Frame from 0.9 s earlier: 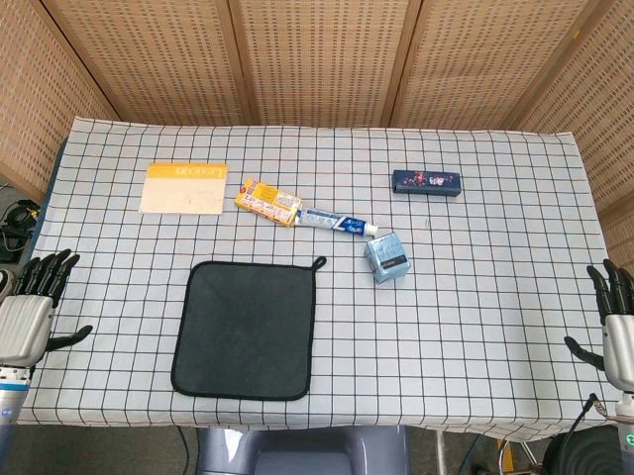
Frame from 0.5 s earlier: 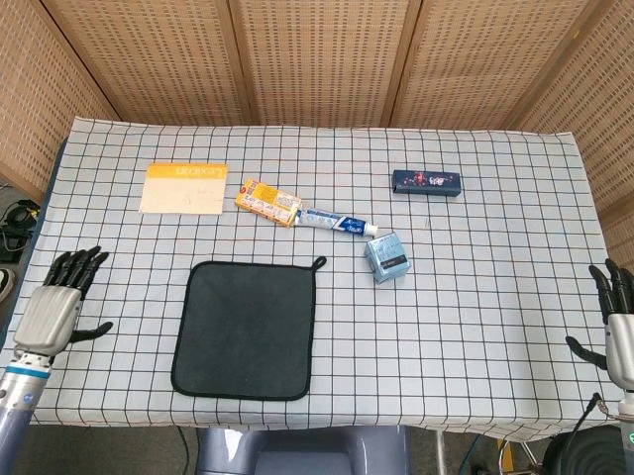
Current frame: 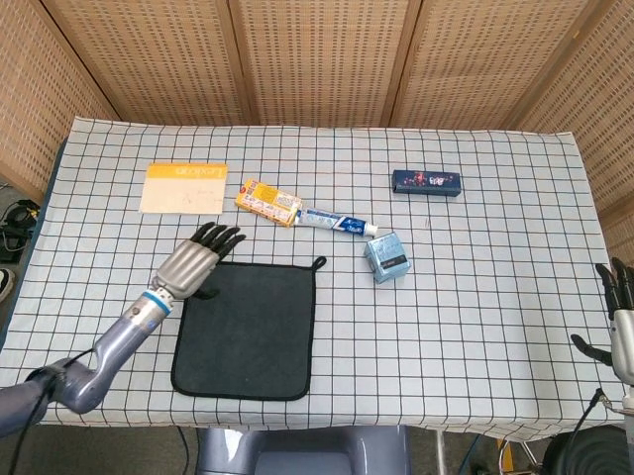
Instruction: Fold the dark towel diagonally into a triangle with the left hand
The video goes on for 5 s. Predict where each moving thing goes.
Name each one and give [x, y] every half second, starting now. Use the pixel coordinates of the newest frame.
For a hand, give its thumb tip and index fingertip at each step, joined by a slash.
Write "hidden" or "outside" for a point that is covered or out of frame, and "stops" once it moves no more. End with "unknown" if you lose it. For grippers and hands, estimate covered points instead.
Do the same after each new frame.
dark towel with yellow underside: [247, 330] [247, 330] [247, 330] [247, 330] [247, 330] [247, 330] [246, 330] [244, 332] [239, 337] [233, 343] [229, 347]
left robot hand: [218, 292]/[245, 237] [284, 279]/[306, 249] [311, 274]/[327, 256] [313, 271]/[325, 260] [315, 269]/[322, 263] [314, 272]/[319, 264] [309, 276]/[313, 268] [282, 298]/[286, 291] [243, 333]/[247, 326] [224, 359]/[229, 352] [206, 375]/[211, 368]
right robot hand: [572, 336]/[596, 264] [580, 335]/[609, 263] [587, 333]/[618, 262] [588, 333]/[620, 262] [588, 333]/[621, 262] [588, 333]/[620, 262] [585, 334]/[619, 262] [581, 335]/[611, 263] stops

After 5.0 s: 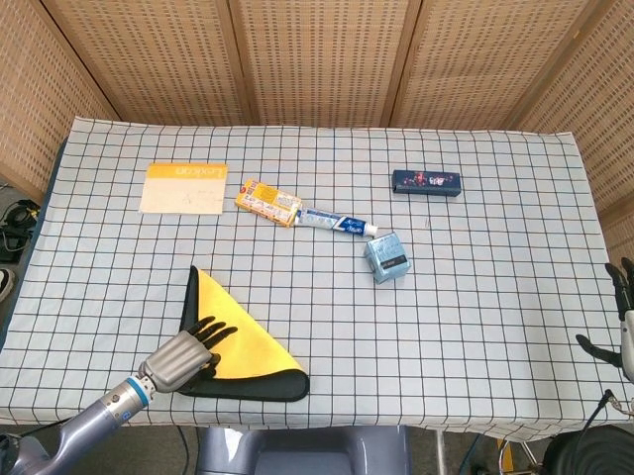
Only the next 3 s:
left robot hand: [206, 375]/[211, 368] [194, 386]/[199, 379] [185, 386]/[190, 378] [179, 386]/[184, 378] [171, 391]/[193, 364] [146, 397]/[186, 342] [103, 383]/[126, 314]
right robot hand: [577, 336]/[606, 264] [576, 336]/[605, 264] [575, 336]/[605, 264] [575, 336]/[604, 264] [574, 337]/[602, 264] [570, 339]/[597, 265] [563, 342]/[588, 269]

